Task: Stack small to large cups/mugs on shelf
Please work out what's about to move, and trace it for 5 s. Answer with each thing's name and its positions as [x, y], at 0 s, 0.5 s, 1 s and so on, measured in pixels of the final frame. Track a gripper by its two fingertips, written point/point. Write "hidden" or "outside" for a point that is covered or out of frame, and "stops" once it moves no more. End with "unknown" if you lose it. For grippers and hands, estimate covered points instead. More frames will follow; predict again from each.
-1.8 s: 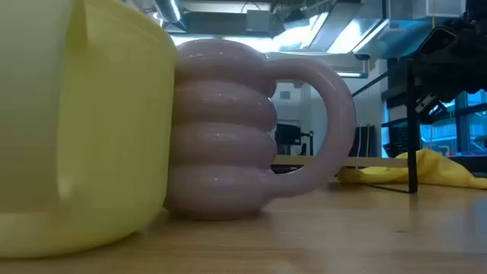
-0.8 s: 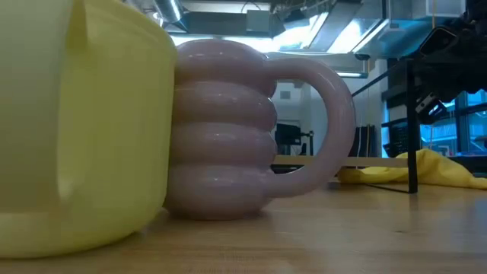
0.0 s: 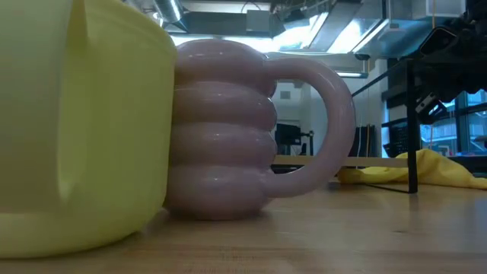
wooden shelf with black metal frame: [275, 145] [260, 147] stops
right gripper: [400, 59]/[400, 71] [388, 53]/[385, 63] [384, 52]/[381, 62] [397, 59]/[394, 69] [403, 47]/[406, 53] [408, 30]/[414, 34] [402, 58]/[410, 60] [408, 39]/[416, 42] [411, 30]/[418, 33] [409, 34]/[416, 37] [410, 34]/[417, 38]

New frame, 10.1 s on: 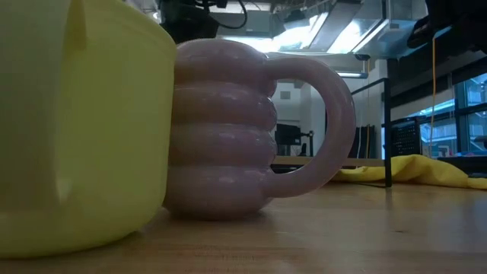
left gripper: [156, 76]/[189, 79] [163, 81]/[177, 82] [158, 59]/[171, 61] [173, 68]/[186, 70] [196, 97]/[210, 96] [202, 107]/[217, 106] [193, 112]/[218, 109] [191, 111]/[223, 108] [195, 87]/[227, 88] [193, 63]/[226, 67] [201, 68]/[234, 71]

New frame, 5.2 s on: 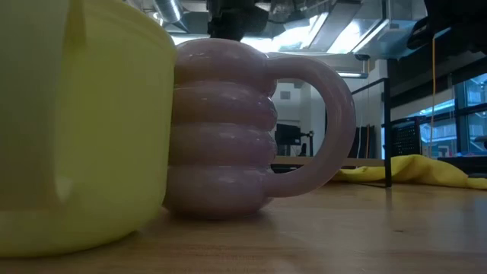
left gripper: [204, 70]/[237, 73] [208, 82]/[242, 85] [215, 86]/[233, 87] [220, 87]/[230, 88] [222, 88]/[232, 89] [224, 97]/[234, 97] [224, 97]/[234, 98] [221, 96]/[238, 97] [215, 95]/[244, 96] [211, 89]/[246, 91] [208, 61]/[245, 65]

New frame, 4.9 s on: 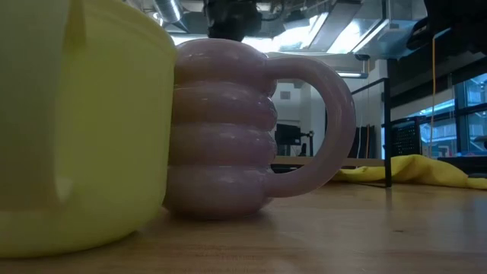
left gripper: [207, 67]/[243, 70] [212, 35]/[251, 44] [224, 25]/[265, 27] [222, 17]/[259, 16] [211, 7]/[246, 11] outside outside outside outside outside outside

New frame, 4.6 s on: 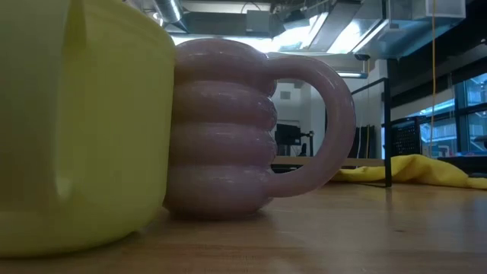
pink ribbed mug: [242, 129] [242, 129] [242, 129] [242, 129] [242, 129] [242, 129] [244, 128] [264, 100] [280, 66] [262, 71] [266, 68]
right gripper: outside outside outside outside [252, 65]/[287, 60] [242, 95]/[264, 92] [242, 100]/[258, 99] [256, 75]/[269, 75] [271, 45]/[281, 46] [264, 53]/[274, 56] [275, 55]/[286, 57]

